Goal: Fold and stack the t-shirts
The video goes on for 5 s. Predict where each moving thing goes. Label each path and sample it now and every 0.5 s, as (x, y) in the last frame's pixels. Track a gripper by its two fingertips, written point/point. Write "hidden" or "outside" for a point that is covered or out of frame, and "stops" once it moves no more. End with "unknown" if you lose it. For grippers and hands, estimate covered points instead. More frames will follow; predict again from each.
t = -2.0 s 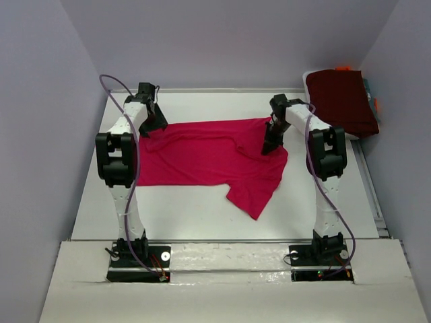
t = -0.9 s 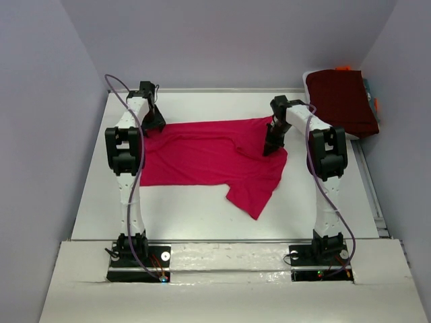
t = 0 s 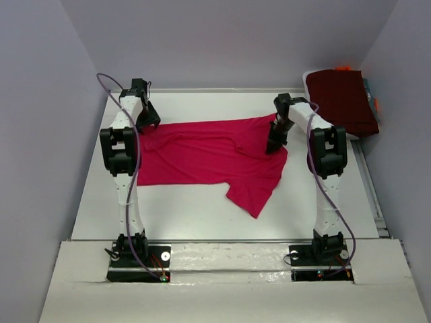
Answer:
robot's left gripper: (144, 133)/(155, 127) (147, 135)/(160, 128) (144, 151)/(156, 144) (145, 148)/(156, 142) (143, 155)/(153, 149) (146, 152)/(151, 149) (146, 151)/(148, 149) (145, 154)/(148, 152) (144, 154)/(146, 153) (143, 154)/(151, 149) (142, 154)/(153, 147)

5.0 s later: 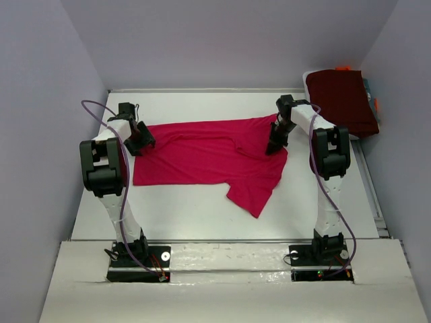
crimson t-shirt: (218, 157) (218, 157) (218, 157) (218, 157) (218, 157) (218, 157) (218, 157) (218, 157) (218, 157) (217, 153) (217, 145)
robot's left gripper: (142, 154)/(153, 147) (146, 151)/(150, 149) (148, 150)/(148, 150) (143, 150)/(143, 150) (140, 144)/(140, 144) (137, 147)/(142, 143) (134, 149)/(145, 142) (145, 124)/(157, 117) (154, 133)/(166, 128) (153, 135)/(164, 130) (152, 126)/(164, 121)
robot's right gripper: (267, 154)/(269, 154) (267, 154)/(269, 154) (267, 154)/(269, 154) (267, 154)/(269, 154) (267, 154)/(269, 154) (267, 154)/(269, 154) (268, 153)/(269, 154) (267, 130)/(269, 131) (266, 141)/(268, 142) (264, 138)/(266, 139) (265, 129)/(267, 130)

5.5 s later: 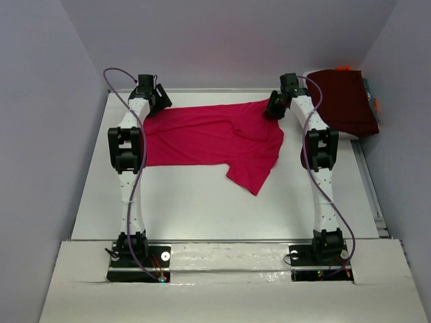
robot's left gripper: (156, 114)/(169, 106) (144, 98)/(159, 88) (145, 164)/(160, 155) (145, 163)/(160, 154) (145, 163)/(160, 154) (144, 163)/(160, 154) (143, 163)/(159, 154) (140, 168)/(156, 158) (135, 169)/(149, 159) (134, 165)/(146, 156) (138, 165)/(143, 161)
robot's right gripper: (264, 115)/(269, 118) (268, 102)/(275, 106) (271, 177)/(278, 180) (261, 190)/(268, 194) (255, 189)/(261, 193) (251, 192)/(254, 194) (256, 193)/(256, 193) (262, 190)/(262, 190) stops

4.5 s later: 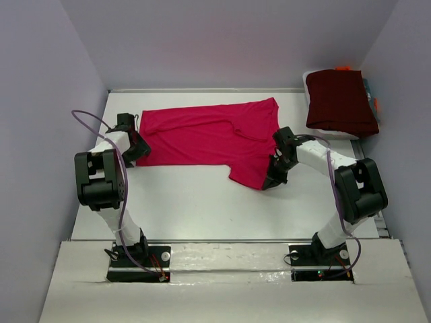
crimson t-shirt: (217, 138) (217, 138) (216, 138) (215, 137) (215, 132) (214, 130) (214, 127) (213, 125) stops
robot's left gripper: (134, 165)/(146, 156) (138, 165)/(143, 161) (140, 165)/(143, 162) (140, 161)/(140, 161) (138, 141)/(138, 141) (139, 133)/(139, 133) (143, 128)/(143, 128) (149, 122)/(149, 122) (145, 124)/(145, 124) (144, 122)/(144, 122) (142, 116)/(142, 116)
robot's right gripper: (262, 189)/(262, 189) (262, 189)/(262, 189) (261, 188)/(261, 188) (260, 172)/(260, 172) (258, 155)/(258, 155) (264, 122)/(264, 122) (262, 112)/(262, 112) (263, 103)/(263, 103) (271, 100)/(271, 100) stops

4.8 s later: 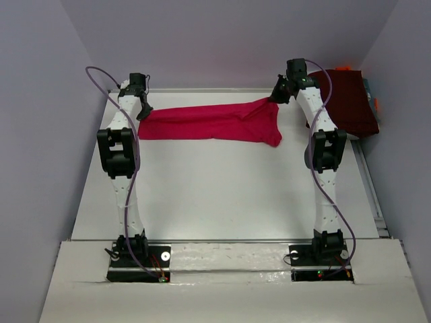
robot's left gripper: (143, 118)/(143, 118) (138, 121)/(147, 115) (136, 124)/(148, 116) (132, 118)/(146, 109) (139, 121)/(153, 113) (142, 130)/(156, 124) (141, 138)/(155, 132) stops
robot's right gripper: (269, 100)/(269, 100) (269, 103)/(269, 103) (264, 104)/(274, 108) (267, 130)/(273, 134) (266, 134)/(272, 137) (267, 137)/(269, 138) (270, 140)/(270, 140) (274, 143)/(274, 143) (271, 143)/(276, 145) (272, 143)/(275, 145) (272, 137)/(275, 138)

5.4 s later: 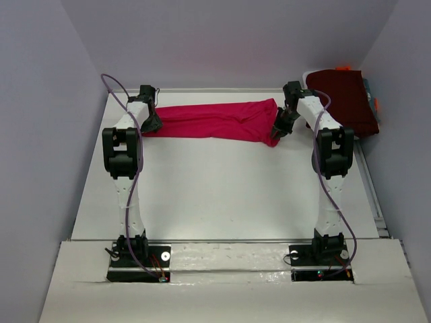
crimson t-shirt: (212, 121) (212, 121) (212, 121) (212, 121) (212, 122) (212, 124) (212, 124) (212, 124) (212, 124) (212, 129) (211, 135)
robot's left gripper: (140, 138)/(154, 133) (140, 138)/(154, 133) (140, 138)/(154, 133) (140, 138)/(154, 133) (139, 138)/(153, 133) (138, 140)/(152, 134) (136, 142)/(150, 135) (143, 126)/(158, 120) (153, 133)/(164, 130) (158, 137)/(160, 137) (162, 153)/(163, 153)
robot's right gripper: (271, 138)/(273, 139) (269, 138)/(272, 140) (269, 141)/(271, 142) (270, 143)/(270, 143) (276, 143)/(276, 143) (279, 144)/(279, 144) (276, 134)/(287, 138) (273, 133)/(275, 134) (262, 139)/(262, 139) (260, 141)/(260, 141) (267, 153)/(267, 153)

